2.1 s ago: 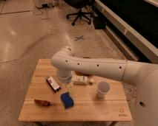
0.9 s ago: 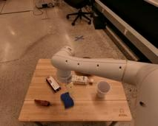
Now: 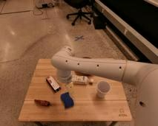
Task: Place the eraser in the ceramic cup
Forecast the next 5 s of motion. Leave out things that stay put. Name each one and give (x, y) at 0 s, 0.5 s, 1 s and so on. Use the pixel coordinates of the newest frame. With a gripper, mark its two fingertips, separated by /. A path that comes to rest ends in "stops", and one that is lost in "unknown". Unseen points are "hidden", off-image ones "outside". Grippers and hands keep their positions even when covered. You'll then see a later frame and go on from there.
robot's right gripper: (71, 93)/(58, 81) (70, 93)/(58, 81) (66, 92)/(56, 78) (64, 91)/(52, 80) (68, 86)/(53, 79) (66, 83)/(50, 80) (66, 83)/(50, 80) (64, 83)/(48, 82) (62, 82)/(46, 82) (60, 82)/(44, 84) (57, 83)/(46, 85)

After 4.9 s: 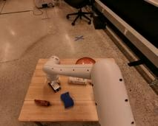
black eraser with white label: (54, 84) (53, 84) (57, 81) (66, 80) (73, 82) (82, 78) (89, 74) (94, 73) (98, 73) (101, 78) (104, 82)
robot's right gripper: (58, 83)/(45, 85) (53, 82)/(49, 83) (55, 79)/(54, 79) (65, 77)/(64, 77) (72, 78)/(71, 78) (81, 76)/(80, 76) (88, 70)/(87, 70) (94, 67)/(93, 67) (97, 68)/(96, 68) (101, 73)/(100, 72) (104, 77)/(103, 76)

